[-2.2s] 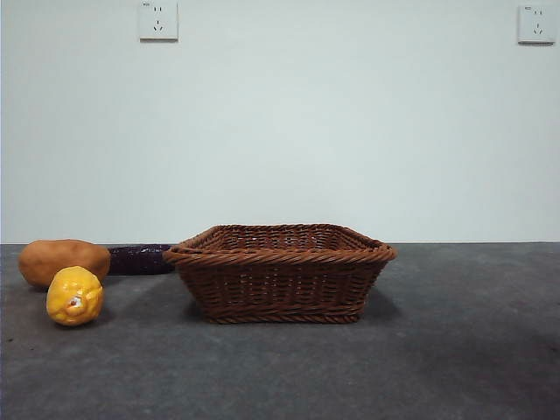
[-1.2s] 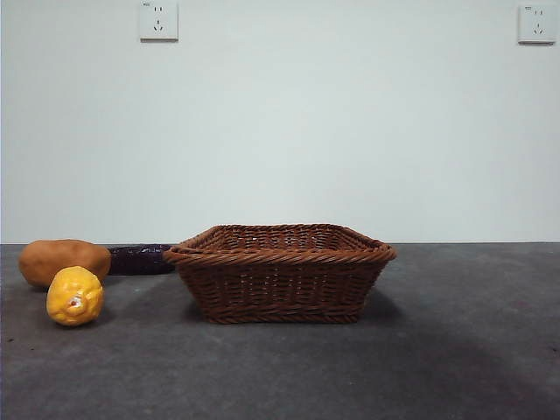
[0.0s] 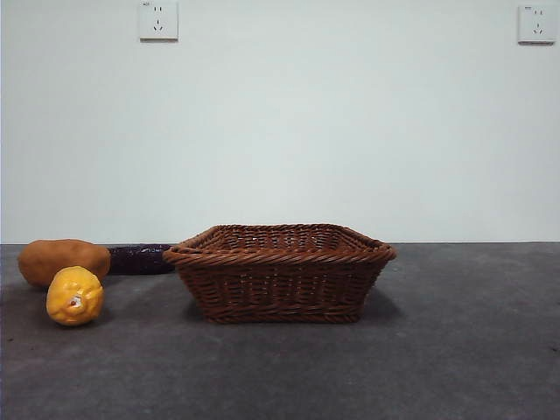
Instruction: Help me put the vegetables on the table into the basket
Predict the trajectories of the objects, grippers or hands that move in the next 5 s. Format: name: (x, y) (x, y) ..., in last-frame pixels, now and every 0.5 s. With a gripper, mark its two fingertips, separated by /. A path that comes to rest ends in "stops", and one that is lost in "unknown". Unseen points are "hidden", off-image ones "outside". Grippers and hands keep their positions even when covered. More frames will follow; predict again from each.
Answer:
brown wicker basket: (280, 273) (280, 273) (280, 273) (280, 273) (290, 273) (349, 138) (392, 36) (398, 27) (394, 79) (389, 145) (359, 197)
yellow corn cob: (74, 296) (74, 296) (74, 296) (74, 296) (74, 296) (74, 296) (74, 296) (69, 296) (47, 162) (23, 0) (315, 138)
left gripper: outside outside outside outside (0, 66)/(25, 35) (3, 157)/(65, 120) (12, 285)/(111, 251) (33, 312)/(104, 293) outside outside (352, 154)/(302, 150)
right gripper: outside outside (398, 104)/(464, 149) (332, 209)/(386, 231) (339, 256)/(363, 263) (373, 119)/(381, 122) (406, 13)/(413, 16) (412, 8)/(420, 12) (407, 55)/(415, 59) (398, 113)/(408, 117) (368, 161)/(377, 164)

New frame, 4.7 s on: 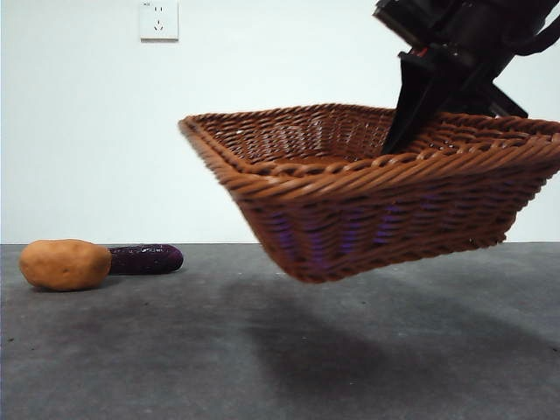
brown wicker basket: (374, 188) (350, 203) (351, 197) (379, 183) (395, 176) (394, 176) (394, 177) (397, 186) (385, 204) (359, 201) (378, 189)
yellow corn cob: hidden (316, 139) (347, 191) hidden (393, 180) (392, 180) (392, 182) (393, 190) (376, 207) (345, 200) hidden
orange-brown potato: (64, 264) (64, 264) (64, 264) (64, 264) (64, 264) (64, 264) (66, 256) (99, 192) (241, 32) (301, 152) (325, 154)
left gripper: outside (352, 154)/(302, 151) (380, 158)/(287, 177) (195, 112)/(136, 110) (76, 141)/(46, 133) (85, 251)/(60, 239) (86, 265)/(70, 253) (123, 195)/(105, 189) (265, 38)/(239, 33) (335, 161)/(298, 154) (257, 62)/(212, 74)
right gripper: (382, 156)/(392, 159) (359, 164)/(368, 166) (359, 160)/(369, 163) (392, 150)/(402, 154) (409, 147)/(419, 151) (406, 149)/(416, 153) (406, 152)/(415, 156) (410, 160)/(420, 164) (398, 171)/(408, 174) (373, 167)/(383, 170) (395, 156)/(404, 159)

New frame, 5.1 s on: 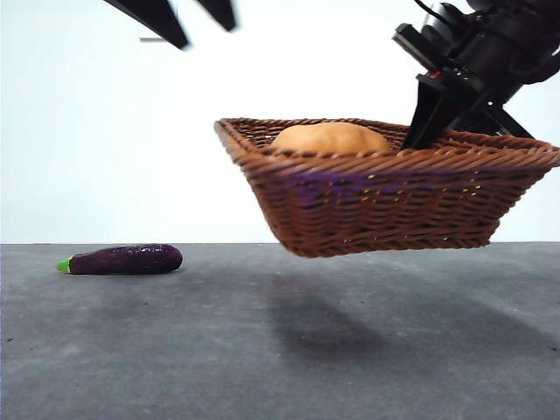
brown wicker basket: (385, 186) (411, 160) (415, 166) (415, 167) (419, 176) (414, 198) (392, 197) (394, 190) (414, 185) (455, 210) (475, 278)
yellow corn cob: hidden hidden (416, 170) (416, 170) hidden (424, 192) hidden hidden hidden (442, 228) hidden
orange-brown potato: (331, 152) (369, 123) (381, 129) (383, 129) (385, 137) (376, 154) (356, 150) (360, 146) (375, 149) (415, 186) (434, 255)
purple eggplant: (122, 260) (122, 260) (122, 260) (119, 260) (122, 200) (215, 61) (310, 99) (317, 133) hidden (443, 201) (446, 260)
left gripper: (232, 30)/(185, 47) (123, 151)/(94, 138) (151, 241)/(133, 230) (150, 272)/(140, 262) (151, 207)/(143, 200) (242, 75)/(229, 69) (337, 114)/(321, 107) (345, 140)/(327, 131) outside outside outside
right gripper: (402, 152)/(411, 156) (433, 130)/(443, 133) (436, 133)/(445, 136) (437, 133)/(446, 137) (440, 141)/(449, 144) (434, 164)/(443, 168) (416, 170)/(426, 174) (420, 164)/(430, 167) (438, 159)/(448, 163) (481, 182)/(490, 185) (499, 256)/(508, 259)

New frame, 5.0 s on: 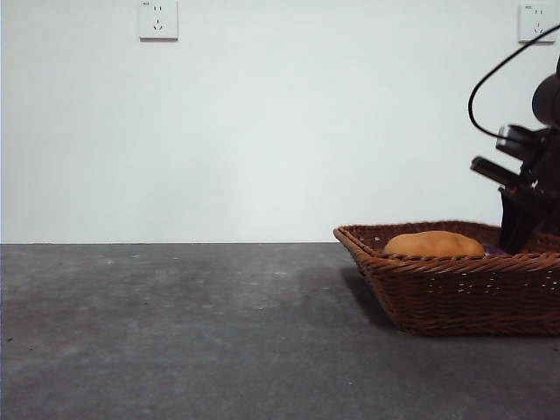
right gripper: (500, 255)/(508, 259) (493, 260)/(506, 264) (469, 225)/(520, 238) outside outside outside outside (554, 73)/(558, 92) (525, 47)/(558, 72) (522, 45)/(558, 70) (526, 41)/(558, 67)

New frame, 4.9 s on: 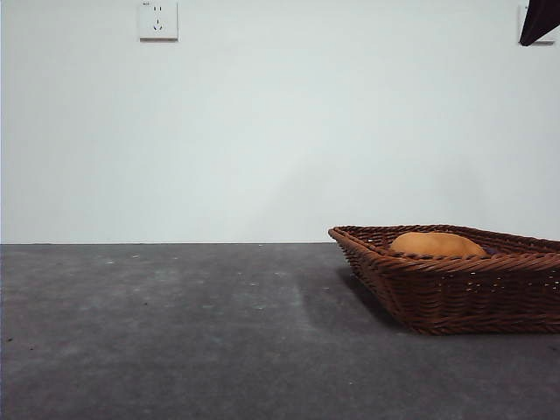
right gripper: (522, 45)/(558, 70) (555, 17)/(558, 42) outside outside outside outside outside outside outside outside outside

